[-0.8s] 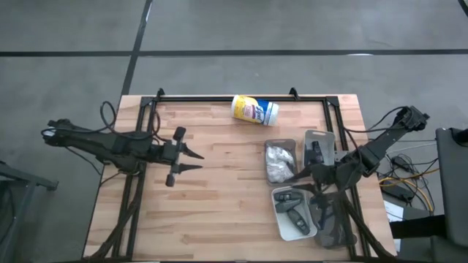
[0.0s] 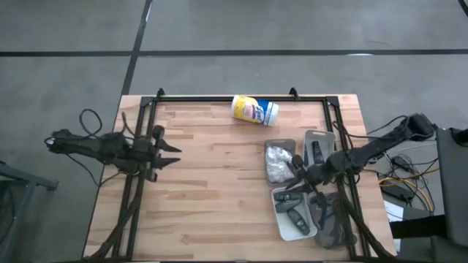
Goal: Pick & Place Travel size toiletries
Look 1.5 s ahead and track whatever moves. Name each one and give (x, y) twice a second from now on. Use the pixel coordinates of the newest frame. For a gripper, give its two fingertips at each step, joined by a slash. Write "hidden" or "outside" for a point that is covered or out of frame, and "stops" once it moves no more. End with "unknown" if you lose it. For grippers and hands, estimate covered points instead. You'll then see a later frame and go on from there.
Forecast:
robot's right gripper: (286, 192)/(285, 190) (287, 187)/(285, 184) (290, 188)/(287, 183) (292, 177)/(290, 169)

